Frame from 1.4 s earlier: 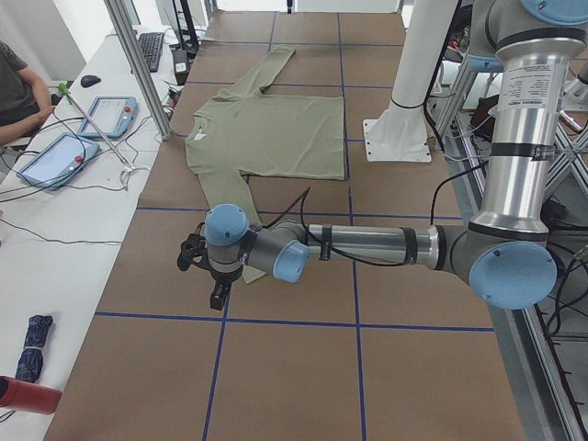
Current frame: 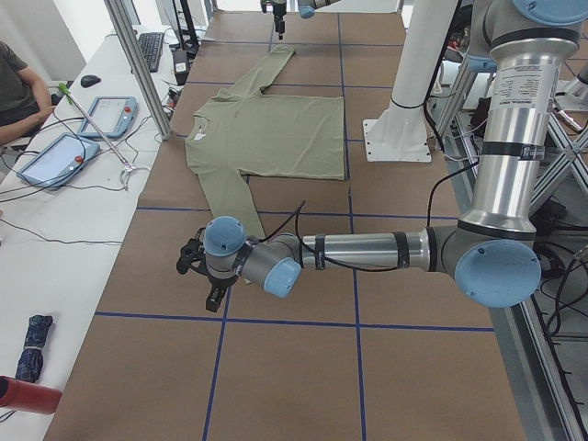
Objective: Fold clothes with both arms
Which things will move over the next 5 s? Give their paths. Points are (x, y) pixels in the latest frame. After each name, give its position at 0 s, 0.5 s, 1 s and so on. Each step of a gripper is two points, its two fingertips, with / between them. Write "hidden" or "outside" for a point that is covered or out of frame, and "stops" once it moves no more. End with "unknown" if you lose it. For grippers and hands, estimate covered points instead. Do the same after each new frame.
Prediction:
robot's right gripper: (282, 41)/(279, 34) (283, 46)/(280, 39) (286, 51)/(284, 43) (287, 52)/(284, 44) (286, 52)/(284, 45) (288, 52)/(285, 45) (287, 52)/(286, 49) (285, 51)/(285, 51) (279, 45)/(279, 45) (260, 46)/(260, 46) (246, 66)/(246, 66)

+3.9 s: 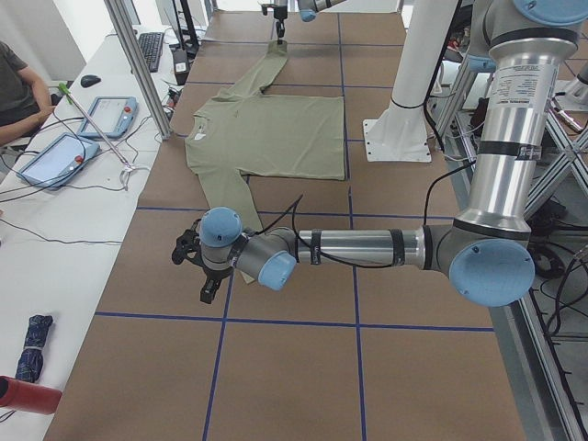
robot's left gripper: (211, 296)/(224, 268) (210, 295)/(224, 267) (210, 296)/(224, 268) (210, 298)/(224, 270) (211, 300)/(225, 272) (212, 303)/(225, 274) (212, 303)/(225, 275) (212, 303)/(225, 274) (211, 305)/(224, 276) (213, 293)/(223, 265) (233, 279)/(237, 253)
robot's right gripper: (281, 46)/(281, 46) (263, 44)/(263, 44) (248, 64)/(248, 63) (243, 84)/(243, 84) (254, 122)/(254, 122) (264, 138)/(263, 138) (268, 143)/(268, 143) (267, 145)/(265, 142) (268, 148)/(266, 141) (263, 131)/(264, 121) (264, 90)/(266, 80)

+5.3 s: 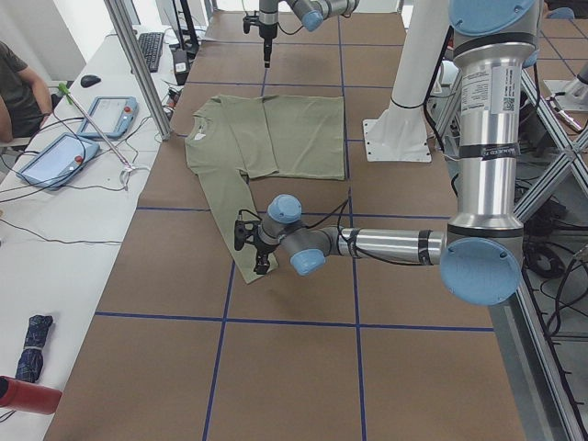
robot's left gripper: (254, 271)/(254, 246) (262, 274)/(259, 251) (262, 284)/(260, 260) (262, 285)/(260, 262) (262, 283)/(260, 266) (261, 279)/(260, 268) (260, 271)/(260, 271) (262, 255)/(262, 254) (251, 216)/(251, 215) (237, 170)/(237, 170) (227, 128)/(227, 127)
robot's right gripper: (268, 71)/(269, 60) (273, 56)/(272, 46) (275, 54)/(273, 44) (275, 54)/(273, 44) (275, 53)/(274, 43) (275, 53)/(274, 43) (275, 53)/(274, 43) (277, 49)/(276, 39) (284, 42)/(282, 32) (291, 33)/(290, 24) (294, 31)/(292, 21)

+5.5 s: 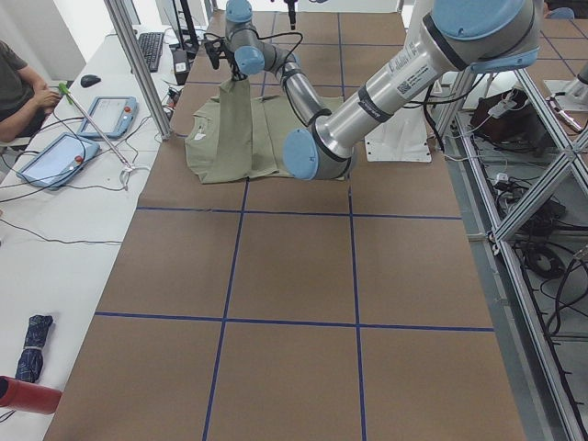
robot's left gripper: (234, 82)/(234, 82) (264, 79)/(263, 78) (268, 85)/(268, 84) (283, 87)/(279, 78) (282, 102)/(276, 85) (279, 121)/(275, 104) (286, 140)/(285, 121) (291, 145)/(292, 126) (293, 150)/(294, 130) stops
robot's right gripper: (295, 31)/(293, 21) (295, 31)/(294, 21) (295, 31)/(293, 21) (293, 31)/(292, 22) (292, 31)/(290, 22) (290, 40)/(291, 32) (301, 62)/(302, 54) (326, 83)/(328, 74) (337, 98)/(338, 88) (337, 107)/(338, 96) (337, 107)/(338, 96)

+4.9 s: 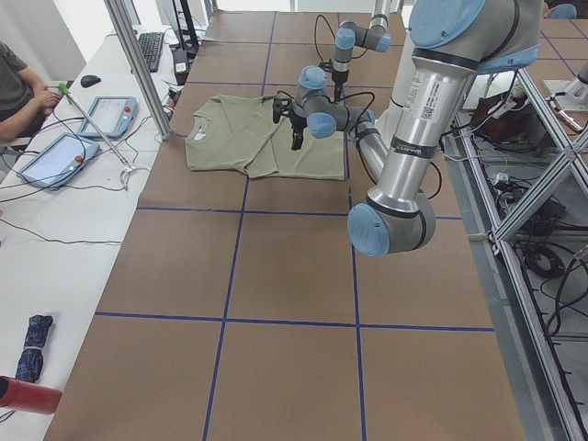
robot's left gripper: (294, 149)/(294, 130) (294, 149)/(294, 130) (294, 149)/(295, 130) (294, 148)/(295, 128) (294, 149)/(295, 129) (296, 154)/(296, 135) (322, 166)/(319, 148) (339, 175)/(335, 159) (340, 182)/(336, 167) (341, 183)/(337, 170) (341, 181)/(339, 172)

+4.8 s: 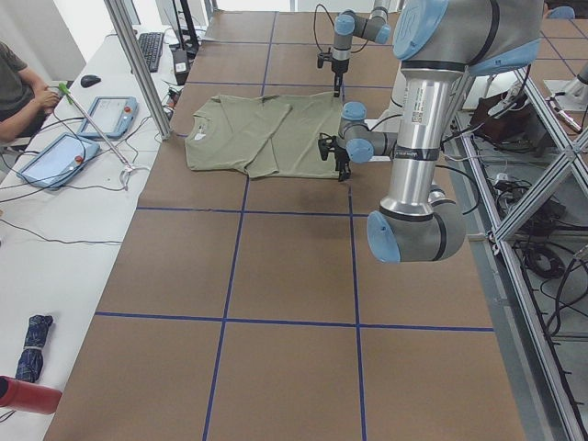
olive green long-sleeve shirt: (266, 136) (266, 135) (269, 135) (276, 133) (283, 132) (286, 134) (288, 137) (280, 138) (272, 139) (267, 140) (265, 140)
robot's left gripper: (341, 182)/(338, 171) (342, 180)/(340, 174) (342, 174)/(342, 174) (346, 164)/(346, 163) (365, 156)/(365, 156) (384, 149)/(384, 149) (352, 138)/(352, 137) (313, 136)/(313, 136) (287, 139)/(287, 138) (267, 147)/(267, 147) (245, 162)/(245, 161)
robot's right gripper: (338, 98)/(338, 98) (337, 98)/(337, 97) (337, 97)/(337, 97) (340, 92)/(340, 91) (351, 82)/(351, 82) (359, 76)/(359, 75) (335, 72)/(335, 72) (307, 69)/(307, 69) (277, 72)/(277, 72) (258, 79)/(258, 78) (249, 89)/(250, 88)

